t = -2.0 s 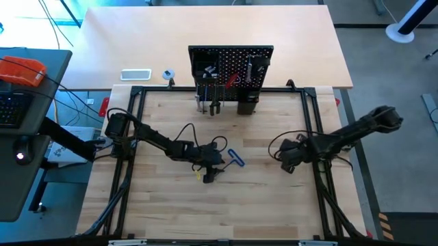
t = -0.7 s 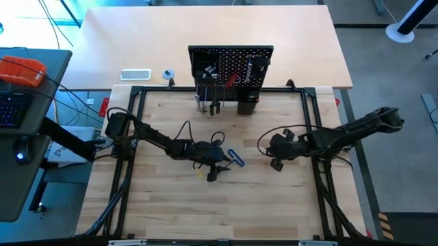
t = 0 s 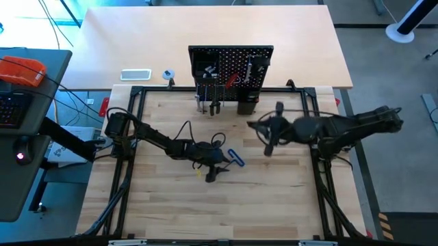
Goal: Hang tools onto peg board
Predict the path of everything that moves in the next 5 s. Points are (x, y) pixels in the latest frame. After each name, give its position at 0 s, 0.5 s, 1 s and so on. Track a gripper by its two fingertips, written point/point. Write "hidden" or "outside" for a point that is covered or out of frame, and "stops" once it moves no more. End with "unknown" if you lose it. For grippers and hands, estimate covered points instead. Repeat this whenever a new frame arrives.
small metal tool: (248, 123) hidden (206, 71) (205, 69) (205, 66) stops
robot's left gripper: (231, 163)/(230, 170) (226, 163)/(225, 171) (226, 163)/(225, 171) (226, 163)/(225, 170) (226, 163)/(225, 170) (226, 162)/(225, 170) (226, 161)/(225, 168) (224, 164)/(225, 170) (222, 167)/(223, 174) (223, 171)/(223, 172) (224, 173)/(224, 173)
robot's right gripper: (249, 126)/(249, 126) (223, 87)/(223, 87) (200, 60)/(200, 60) (202, 53)/(202, 53) (204, 57)/(205, 53) (214, 56)/(217, 46) (242, 101)/(243, 92) (251, 128)/(251, 118) (246, 152)/(246, 142) (242, 160)/(244, 153) (244, 166)/(246, 159)

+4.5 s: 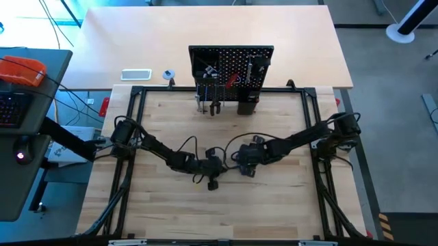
robot's left gripper: (223, 172)/(223, 172) (224, 173)/(224, 173) (224, 173)/(224, 173) (224, 173)/(224, 173) (225, 171)/(225, 176) (225, 167)/(224, 176) (214, 161)/(214, 170) (206, 167)/(206, 170) (208, 175)/(208, 175) stops
robot's right gripper: (243, 160)/(246, 153) (244, 167)/(246, 160) (242, 163)/(243, 155) (239, 162)/(239, 155) (238, 162)/(239, 158) (238, 160)/(238, 160) (239, 158)/(239, 157) (239, 158)/(239, 158) (239, 158)/(239, 158) (240, 159)/(240, 159) (245, 172)/(246, 167)

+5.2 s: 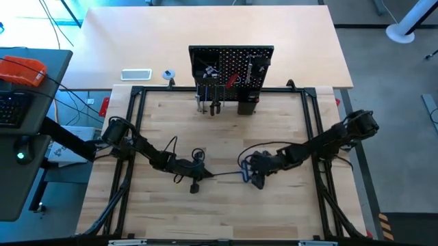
blue T-handle hex key: (233, 172) (232, 172) (234, 172) (234, 175) (235, 177) (238, 176) (237, 171) (236, 166) (237, 164) (239, 163) (243, 161)
robot's left gripper: (210, 176)/(210, 176) (210, 176)/(210, 176) (212, 176)/(212, 176) (214, 176)/(214, 176) (214, 176)/(214, 176) (215, 170)/(215, 174) (223, 167)/(222, 176) (230, 165)/(228, 175) (232, 165)/(231, 168) (232, 165)/(232, 165) (235, 162)/(235, 162)
robot's right gripper: (248, 177)/(251, 171) (247, 172)/(251, 169) (236, 172)/(240, 169) (236, 174)/(238, 173) (236, 176)/(236, 176) (239, 175)/(239, 175) (238, 171)/(238, 171) (236, 164)/(236, 164) (237, 163)/(237, 163) (236, 161)/(236, 161) (248, 152)/(250, 144)

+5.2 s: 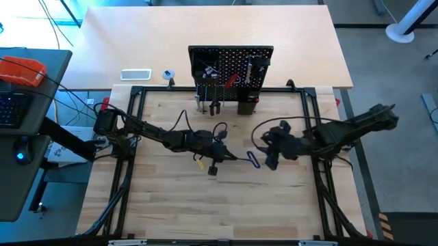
blue T-handle hex key: (245, 160) (245, 141) (244, 137) (243, 138) (245, 129) (249, 106) (254, 83) (252, 83) (250, 83) (249, 82) (251, 78)
robot's left gripper: (236, 159)/(236, 159) (238, 142)/(238, 142) (238, 142)/(238, 142) (238, 143)/(238, 143) (238, 134)/(238, 141) (233, 123)/(233, 133) (231, 125)/(231, 135) stops
robot's right gripper: (256, 148)/(260, 140) (262, 150)/(267, 141) (252, 145)/(256, 136) (249, 140)/(249, 139) (253, 132)/(253, 131) (270, 107)/(270, 107) (264, 89)/(264, 88) (263, 84)/(263, 84) (259, 86)/(260, 86) (259, 85)/(260, 85) (260, 80)/(260, 79)

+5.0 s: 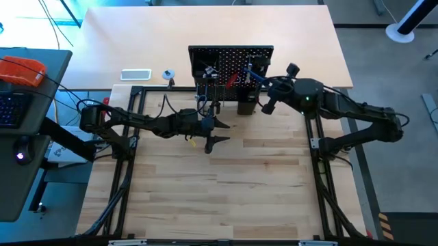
blue T-handle hex key: (251, 78) (249, 77) (248, 77) (245, 78) (241, 80) (234, 95) (236, 111) (236, 117) stops
robot's left gripper: (230, 128)/(230, 138) (229, 129)/(229, 139) (229, 129)/(229, 139) (229, 129)/(229, 139) (229, 129)/(229, 139) (229, 129)/(229, 139) (229, 130)/(229, 139) (224, 138)/(223, 148) (218, 142)/(217, 152) (212, 137)/(213, 146) (211, 131)/(213, 140)
robot's right gripper: (260, 80)/(260, 79) (256, 78)/(257, 78) (257, 78)/(258, 77) (258, 78)/(259, 75) (260, 75)/(262, 72) (260, 75)/(263, 71) (258, 79)/(261, 76) (264, 95)/(266, 91) (256, 135)/(257, 131) (234, 131)/(235, 129) (219, 125)/(220, 122)

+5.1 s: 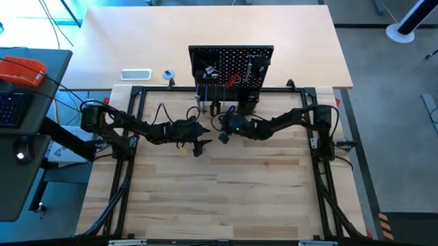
blue T-handle hex key: (236, 117) (236, 117) (235, 116) (235, 116) (235, 116) (235, 116) (236, 122) (238, 135) (239, 152) (238, 162) (237, 164)
robot's left gripper: (211, 132)/(212, 140) (211, 132)/(213, 140) (211, 133)/(212, 142) (210, 133)/(212, 141) (218, 125)/(221, 133) (225, 116)/(229, 122) (225, 117)/(228, 122) (230, 135)/(231, 139) (232, 148)/(232, 153) (233, 156)/(232, 161) (232, 149)/(232, 154)
robot's right gripper: (219, 123)/(221, 121) (224, 119)/(225, 118) (224, 127)/(225, 126) (230, 139)/(230, 138) (248, 135)/(249, 134) (255, 132)/(256, 131) (254, 132)/(255, 132) (253, 132)/(253, 132) (244, 142)/(247, 137) (245, 151)/(247, 145) (248, 156)/(249, 151)

